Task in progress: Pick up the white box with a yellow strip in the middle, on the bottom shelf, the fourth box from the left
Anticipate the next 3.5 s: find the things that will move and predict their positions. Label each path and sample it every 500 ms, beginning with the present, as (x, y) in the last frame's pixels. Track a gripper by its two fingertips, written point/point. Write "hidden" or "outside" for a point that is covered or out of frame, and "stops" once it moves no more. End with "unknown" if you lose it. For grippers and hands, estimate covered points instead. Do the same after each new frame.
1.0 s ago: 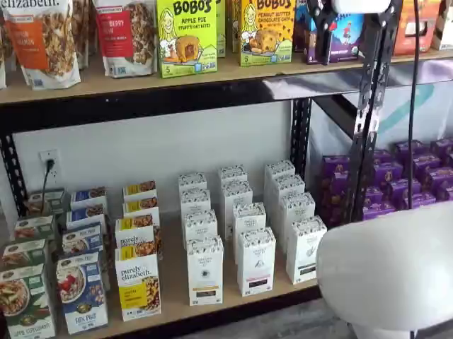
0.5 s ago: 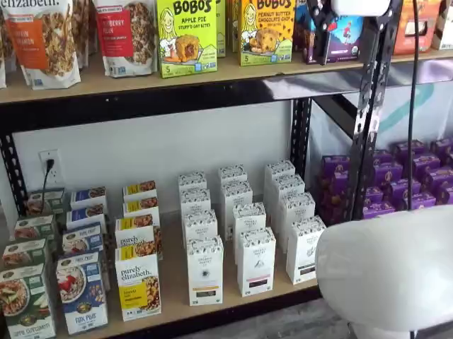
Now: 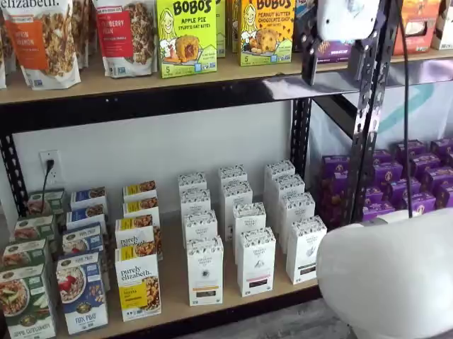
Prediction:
gripper: (310, 77)/(351, 74) (287, 123)/(327, 118) (264, 167)/(301, 161) (245, 196)/(280, 191) (228, 228)/(261, 222) (221, 250)/(252, 242) (218, 260)/(247, 253) (217, 258)/(245, 252)

